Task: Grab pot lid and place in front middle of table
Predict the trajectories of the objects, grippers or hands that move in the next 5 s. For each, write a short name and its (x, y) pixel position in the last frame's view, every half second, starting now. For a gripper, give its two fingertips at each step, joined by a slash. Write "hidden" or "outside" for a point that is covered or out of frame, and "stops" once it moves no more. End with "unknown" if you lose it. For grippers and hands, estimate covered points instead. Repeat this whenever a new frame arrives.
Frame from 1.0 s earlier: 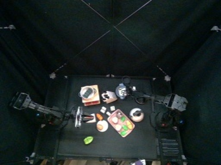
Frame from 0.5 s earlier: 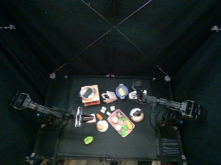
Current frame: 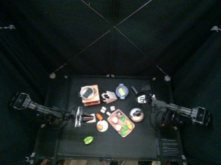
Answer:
dark round pot lid: (141, 98) (141, 98) (141, 98) (141, 98) (142, 98) (142, 98) (137, 106) (129, 116) (122, 126) (119, 133) (117, 137)
robot's right gripper: (137, 97)/(143, 96) (138, 97)/(145, 96) (138, 96)/(144, 96) (139, 96)/(143, 96) (140, 95)/(144, 95) (140, 96)/(144, 95) (134, 97)/(138, 96) (123, 109)/(126, 105) (115, 129)/(116, 124) (109, 140)/(110, 135) (110, 142)/(110, 137)

